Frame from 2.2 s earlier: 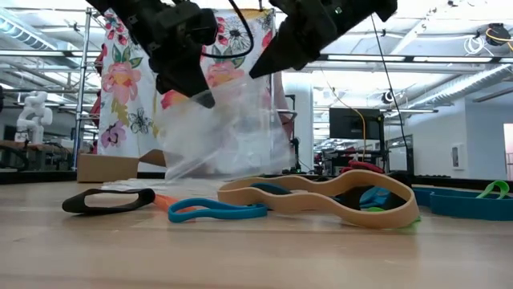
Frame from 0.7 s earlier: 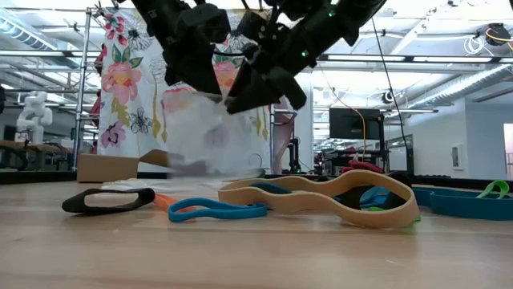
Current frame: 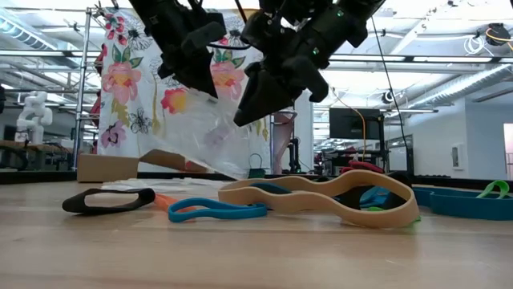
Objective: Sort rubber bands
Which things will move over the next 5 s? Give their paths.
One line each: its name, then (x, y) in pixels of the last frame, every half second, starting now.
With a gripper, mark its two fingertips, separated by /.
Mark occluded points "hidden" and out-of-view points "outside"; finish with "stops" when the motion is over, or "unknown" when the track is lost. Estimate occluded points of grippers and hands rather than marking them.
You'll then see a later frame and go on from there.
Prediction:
clear plastic zip bag: (210, 135) (207, 138) (199, 143) (191, 145) (200, 134) (207, 142) (208, 141) (208, 141) (208, 141) (208, 141) (213, 140)
black rubber band: hidden hidden hidden hidden hidden hidden hidden hidden hidden (316, 169) (241, 63)
robot's left gripper: (215, 102)/(215, 102) (200, 115)/(200, 115) (193, 116)/(193, 116) (179, 130)/(179, 130) (191, 111)/(191, 111) (197, 123)/(197, 123) (196, 120)/(196, 120) (196, 121)/(196, 121) (196, 121)/(196, 121) (196, 121)/(196, 121) (201, 120)/(201, 120)
robot's right gripper: (237, 124)/(237, 124) (235, 113)/(234, 111) (297, 118)/(295, 118) (359, 141)/(360, 143) (331, 131)/(331, 134) (335, 161)/(333, 164) (327, 151)/(323, 153) (332, 155)/(322, 161) (327, 190)/(315, 189) (314, 162)/(313, 162) (245, 54)/(245, 54)

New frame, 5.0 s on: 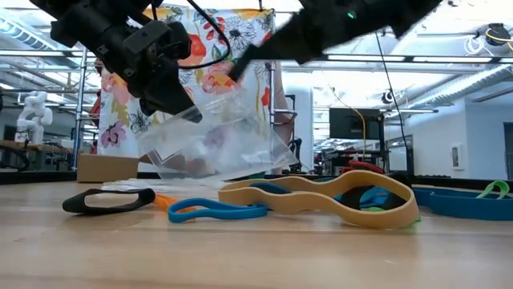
clear plastic zip bag: (213, 140) (218, 137) (207, 131) (196, 124) (199, 131) (197, 135) (207, 138) (203, 131) (216, 131) (224, 126) (220, 123)
black rubber band: (241, 63) (211, 98) (215, 108) (220, 118) (225, 124) (226, 122) (229, 126) (228, 122) (239, 125) (234, 111) (229, 104)
robot's left gripper: (201, 120)/(201, 120) (207, 120)/(207, 120) (213, 112)/(213, 112) (224, 95)/(224, 95) (224, 94)/(224, 94) (217, 96)/(217, 96) (208, 105)/(208, 105) (222, 87)/(222, 87) (212, 101)/(212, 101) (208, 107)/(208, 107) (213, 102)/(213, 102)
robot's right gripper: (245, 54)/(245, 54) (216, 94)/(216, 94) (215, 92)/(215, 92) (231, 111)/(231, 111) (229, 109)/(229, 109) (226, 106)/(226, 106) (237, 86)/(235, 88) (235, 101)/(232, 99) (242, 97)/(242, 97) (234, 86)/(234, 86) (230, 80)/(230, 80)

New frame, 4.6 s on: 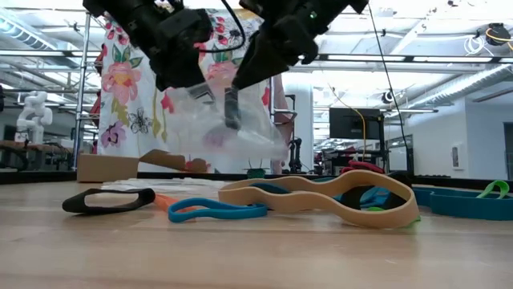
clear plastic zip bag: (226, 124) (218, 123) (220, 131) (208, 136) (181, 127) (146, 120) (140, 116) (132, 115) (138, 117) (144, 119) (144, 117)
black rubber band: (232, 108) (228, 103) (222, 138) (210, 145) (186, 134) (139, 141) hidden (132, 144) (155, 140) (170, 138) hidden
black rubber band: (109, 201) (109, 201) (109, 201) (109, 201) (109, 201) (109, 201) (109, 201) (110, 201) (138, 191) (137, 194) (135, 195)
robot's left gripper: (213, 103)/(213, 103) (213, 102)/(213, 102) (213, 102)/(213, 102) (204, 109)/(204, 109) (182, 88)/(182, 88) (151, 82)/(151, 82) (144, 81)/(144, 81) stops
robot's right gripper: (234, 88)/(234, 88) (231, 82)/(230, 82) (232, 82)/(231, 84) (230, 82)/(228, 84) (179, 98)/(180, 103) (93, 116)/(100, 123) (107, 162)/(113, 164) (122, 188)/(124, 187) (157, 185)/(157, 185) (168, 136)/(168, 136) (135, 176)/(141, 172)

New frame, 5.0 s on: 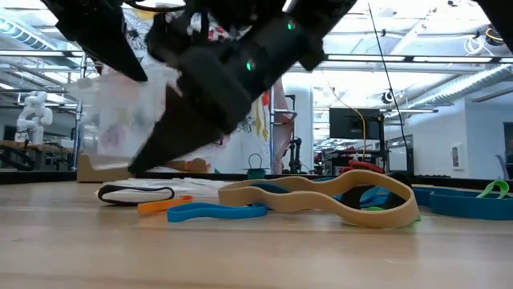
clear plastic zip bag: (144, 117) (155, 118) (166, 120) (165, 112) (164, 104) (163, 96) (160, 110) (164, 120) (173, 118) (171, 113) (171, 111)
black rubber band: hidden hidden (184, 140) (178, 131) (172, 122) (166, 113) (176, 133) (184, 142) (198, 137) (192, 139) (188, 138)
black rubber band: (135, 195) (159, 113) (183, 31) (183, 45) (184, 60) (184, 75) (187, 87) (182, 90) (182, 81) (185, 84) (188, 83)
orange rubber band: (165, 205) (175, 203) (185, 201) stops
robot's left gripper: (146, 82)/(146, 82) (147, 82)/(147, 82) (166, 82)/(166, 82) (181, 70)/(181, 70) (192, 58)/(192, 58) (194, 55)/(194, 55) (189, 61)/(189, 61) (172, 81)/(172, 81) (178, 74)/(178, 74) (182, 68)/(182, 68) (185, 64)/(185, 64)
robot's right gripper: (135, 176)/(141, 172) (176, 196)/(176, 195) (190, 44)/(190, 44) (188, 75)/(188, 75) (185, 81)/(185, 81) (184, 82)/(184, 83) (193, 94)/(198, 96) (194, 68)/(197, 73) (193, 65)/(192, 64) (214, 80)/(209, 82) (208, 81)/(206, 79)

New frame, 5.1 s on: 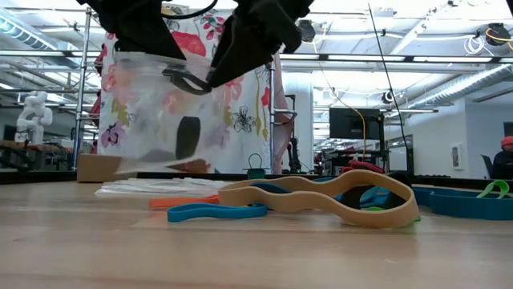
clear plastic zip bag: (171, 111) (176, 112) (181, 113) (186, 114) (176, 118) (167, 123) (164, 130) (164, 135) stops
black rubber band: (188, 137) (193, 137) (199, 137) (204, 137) (194, 147) (184, 157) (182, 166) (184, 172) stops
black rubber band: (188, 82) (198, 99) (207, 116) (216, 132) (205, 142) (194, 152) (192, 161) (195, 167) stops
robot's left gripper: (184, 65)/(184, 65) (182, 77)/(182, 77) (176, 86)/(176, 86) (173, 90)/(173, 90) (172, 91)/(172, 91) (164, 85)/(164, 85) (169, 94)/(169, 94) (168, 103)/(168, 103) stops
robot's right gripper: (213, 86)/(211, 84) (203, 63)/(203, 63) (209, 83)/(209, 83) (221, 59)/(221, 60) (291, 87)/(288, 95) (412, 131)/(402, 131) outside outside outside outside outside

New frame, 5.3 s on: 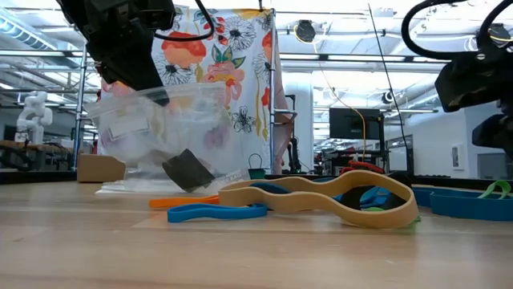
clear plastic zip bag: (164, 135) (183, 133) (219, 128) (260, 133) (257, 131) (255, 128) (248, 136) (237, 143) (220, 149) (223, 145) (225, 143)
black rubber band: (184, 172) (202, 168) (237, 160) (271, 165) (257, 162) (244, 158) (239, 166) (230, 172) (215, 175) (220, 174) (222, 174)
black rubber band: (195, 167) (211, 163) (246, 155) (279, 160) (266, 156) (252, 152) (248, 160) (240, 168) (226, 174) (230, 173) (232, 173)
black rubber band: hidden (454, 113) (280, 31) (258, 65) (265, 87) (273, 108) (250, 147) (236, 171) (232, 173) (237, 172) (240, 172)
robot's left gripper: (167, 104)/(167, 104) (188, 97)/(188, 97) (224, 88)/(224, 88) (258, 99)/(258, 99) (266, 89)/(266, 89) (266, 90)/(266, 90) (256, 101)/(256, 101) (237, 119)/(237, 119) (223, 118)/(223, 118) (225, 114)/(225, 114) (228, 110)/(228, 110)
robot's right gripper: outside (410, 102)/(410, 102) (267, 30)/(267, 30) (255, 87)/(255, 87) (269, 113)/(269, 113) (264, 113)/(265, 114) (262, 102)/(269, 113) (313, 106)/(318, 113) (399, 125)/(395, 127) (417, 147)/(402, 153) (389, 178)/(375, 181)

